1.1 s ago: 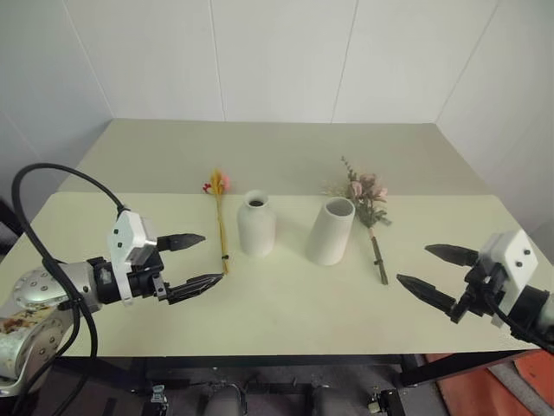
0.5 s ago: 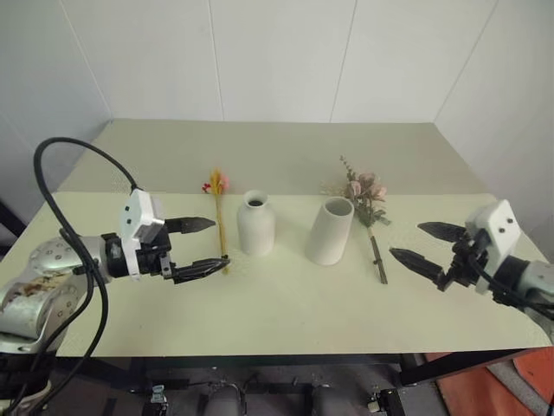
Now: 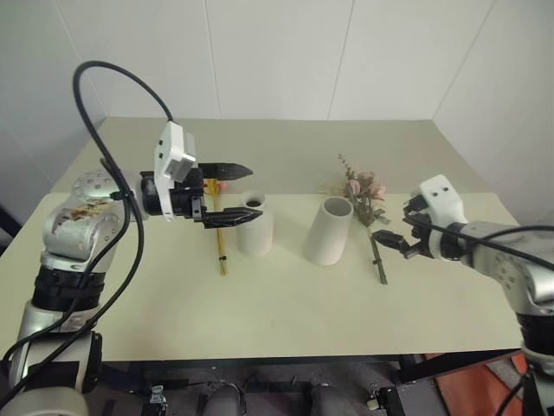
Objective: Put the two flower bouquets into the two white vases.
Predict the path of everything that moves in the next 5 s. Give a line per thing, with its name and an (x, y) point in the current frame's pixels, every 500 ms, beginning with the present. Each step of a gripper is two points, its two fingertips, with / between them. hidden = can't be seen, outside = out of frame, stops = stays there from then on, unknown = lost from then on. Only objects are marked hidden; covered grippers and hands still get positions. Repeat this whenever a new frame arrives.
pink rose bouquet: (364, 210) (364, 210) (370, 200) (390, 116) (379, 65) (347, 82) (324, 119) (308, 129) (317, 135) (326, 140) (327, 141)
yellow wheat bouquet: (218, 217) (216, 217) (216, 217) (211, 217) (207, 218) (207, 218) (207, 218) (208, 217) (211, 217) (215, 216) (203, 202)
left gripper: (254, 172)/(263, 212) (259, 173)/(266, 214) (256, 175)/(263, 216) (235, 175)/(244, 215) (221, 175)/(231, 215) (216, 180)/(227, 219) (213, 178)/(225, 219) (212, 182)/(223, 218) (210, 202)/(219, 223) (208, 223)/(216, 228) (197, 216)/(204, 221)
right gripper: (403, 218)/(371, 235) (368, 208)/(356, 240) (371, 200)/(372, 217) (384, 132)/(379, 135) (370, 101)/(360, 99) (344, 127)/(333, 127) (349, 162)/(327, 166) (378, 182)/(344, 192) (371, 197)/(347, 223) (364, 211)/(351, 253) (365, 212)/(352, 254)

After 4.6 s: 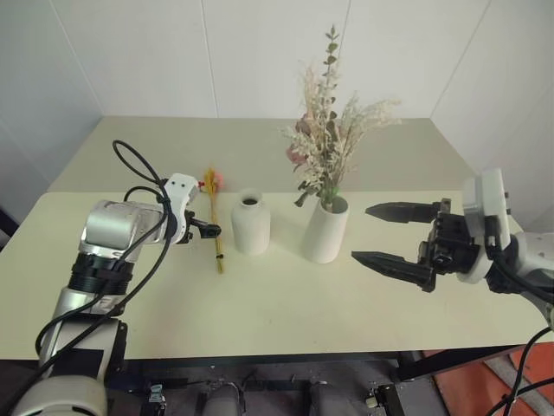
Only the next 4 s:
yellow wheat bouquet: (215, 216) (200, 198) (184, 180) (233, 66) (257, 71) (267, 94) (264, 116) (260, 136) (257, 144)
left gripper: (212, 225)/(221, 231) (193, 214)/(200, 218) (175, 203)/(178, 206) (233, 93)/(238, 96) (255, 108)/(259, 111) (261, 147)/(264, 151) (245, 168)/(256, 178) (226, 189)/(246, 207) (211, 200)/(231, 229)
right gripper: (364, 211)/(351, 253) (365, 212)/(352, 255) (366, 212)/(353, 257) (364, 219)/(351, 259) (367, 220)/(350, 260) (371, 220)/(351, 260) (372, 219)/(352, 258) stops

